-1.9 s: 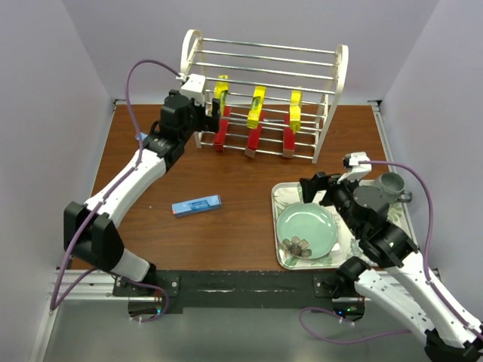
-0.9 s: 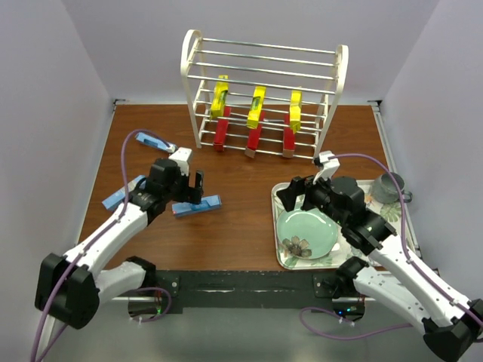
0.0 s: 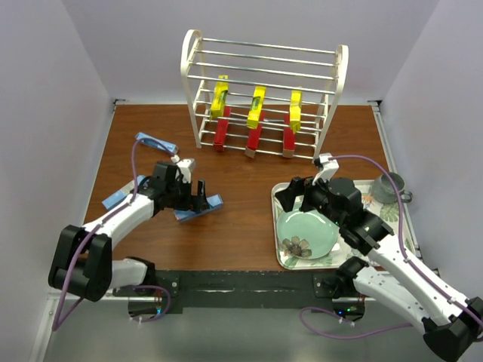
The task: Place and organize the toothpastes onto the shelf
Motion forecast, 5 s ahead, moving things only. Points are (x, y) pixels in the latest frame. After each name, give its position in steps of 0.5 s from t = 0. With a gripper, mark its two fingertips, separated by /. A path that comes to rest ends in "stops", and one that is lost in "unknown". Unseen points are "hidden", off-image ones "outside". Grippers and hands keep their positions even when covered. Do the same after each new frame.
blue toothpaste box: (198, 208) (216, 218) (214, 216) (211, 215) (209, 212) (215, 198) (220, 141) (220, 71) (214, 50) (212, 46) (213, 44)
robot's left gripper: (188, 205)/(209, 207) (209, 216)/(231, 222) (202, 222)/(225, 227) (196, 222)/(218, 226) (196, 229)/(207, 231) (201, 221)/(210, 223) (208, 170)/(219, 172) (204, 96)/(215, 99) (196, 73)/(206, 74) (198, 71)/(208, 73) (199, 69)/(209, 71)
robot's right gripper: (276, 193)/(299, 188) (275, 193)/(297, 188) (273, 194)/(295, 189) (272, 194)/(294, 189) (271, 193)/(293, 188) (271, 193)/(294, 189) (272, 194)/(294, 189) (277, 194)/(299, 188) (281, 198)/(305, 192) (284, 200)/(308, 194) (285, 200)/(309, 195)

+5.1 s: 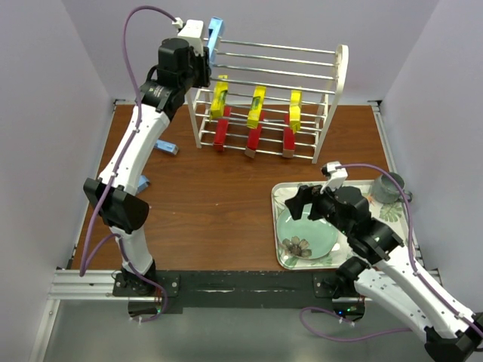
blue toothpaste box: (213, 43) (215, 54) stops
robot's left gripper: (199, 69)/(209, 70) (199, 69)/(211, 70) (202, 68)/(212, 68) (201, 70)/(216, 70) (202, 69)/(219, 70) (184, 71)/(210, 72) (138, 126)/(168, 121) (152, 159)/(175, 146) (156, 157)/(171, 143) (163, 152)/(175, 138) (165, 154)/(171, 148)
robot's right gripper: (286, 201)/(310, 195) (288, 202)/(312, 196) (288, 202)/(312, 197) (288, 202)/(313, 197) (288, 202)/(312, 197) (288, 202)/(312, 197) (284, 203)/(308, 197) (280, 205)/(303, 196) (279, 208)/(302, 197) stops

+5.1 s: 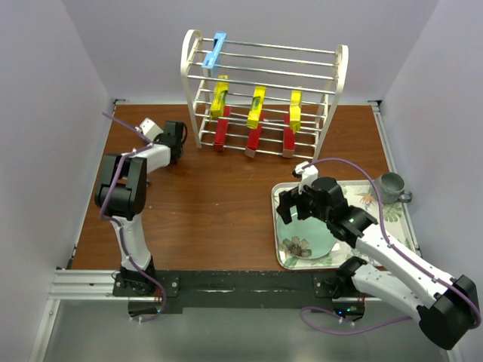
blue toothpaste box: (155, 140) (140, 134) (117, 91) (164, 45) (220, 44) (249, 45) (253, 49) (255, 54) (251, 56) stops
robot's left gripper: (165, 154)/(170, 148) (147, 152)/(154, 146) (129, 115)/(138, 109) (161, 72)/(173, 70) (221, 67)/(232, 68) (238, 71)/(248, 74) (240, 71)/(250, 74) (239, 70)/(250, 72) (239, 66)/(251, 69) (239, 67)/(255, 71) (218, 63)/(246, 68)

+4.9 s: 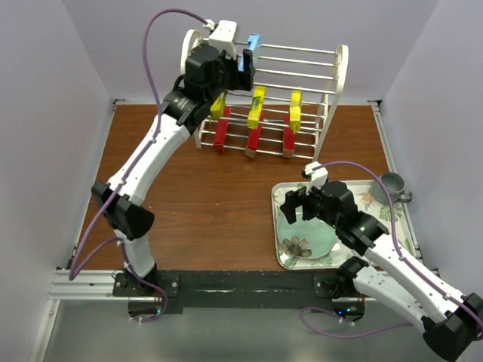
blue toothpaste box: hidden (125, 193) (125, 193) (125, 193) (126, 193) (130, 192) (159, 198) (177, 200) hidden hidden (199, 173)
robot's left gripper: (228, 63)/(254, 69) (151, 91)/(179, 86) (127, 169)/(150, 153) (121, 199)/(137, 179) (108, 200)/(125, 180) (103, 200)/(122, 184) (141, 201)/(159, 187) (174, 211)/(194, 202) (178, 222)/(194, 215) (181, 220)/(191, 216) (188, 208)/(198, 205)

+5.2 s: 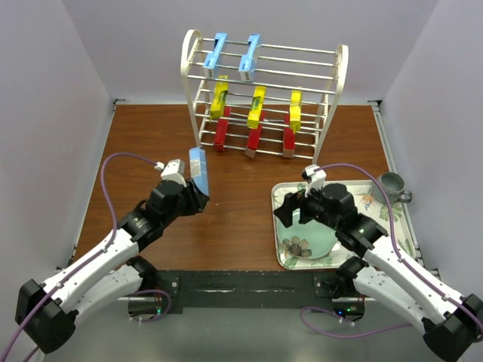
blue toothpaste box: (199, 173) (223, 167) (234, 160) (241, 157) (245, 157) (246, 160) (258, 121) (271, 82) (284, 58) (293, 47) (285, 63)
robot's left gripper: (198, 199)/(208, 198) (223, 193)/(231, 194) (234, 187)/(240, 188) (241, 186)/(246, 188) (245, 187)/(249, 189) (233, 188)/(245, 194) (199, 185)/(221, 193) (182, 186)/(205, 193) stops
robot's right gripper: (274, 211)/(295, 201) (259, 205)/(274, 198) (246, 189)/(254, 186) (240, 180)/(245, 177) (237, 179)/(238, 177) (241, 179)/(245, 176) (262, 157)/(272, 153) (275, 110)/(287, 106) (282, 84)/(294, 82) (290, 73)/(303, 71) (287, 74)/(305, 72)

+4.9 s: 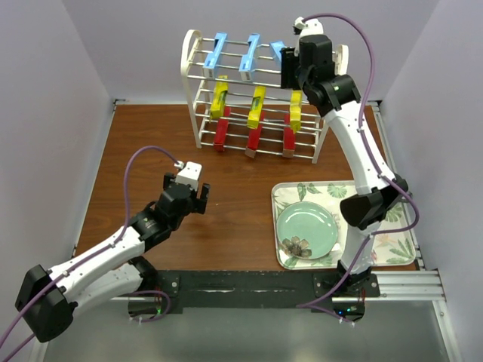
blue toothpaste box: (285, 63) (285, 63) (285, 63) (285, 63) (292, 63) (301, 64) (297, 66) stops
robot's left gripper: (180, 186)/(203, 193) (180, 186)/(203, 194) (181, 187)/(204, 194) (181, 187)/(204, 194) (182, 187)/(205, 195) (181, 187)/(204, 194) (181, 187)/(204, 194) (163, 180)/(188, 183) (113, 153)/(148, 148) (76, 166)/(112, 153) (74, 171)/(109, 154)
robot's right gripper: (287, 74)/(305, 72) (286, 80)/(307, 78) (287, 74)/(306, 72) (282, 75)/(299, 73) (291, 78)/(303, 76) (298, 78)/(310, 79) (288, 77)/(307, 79) (295, 80)/(328, 84) (353, 126)/(389, 132) (377, 166)/(413, 175) (380, 170)/(418, 179)

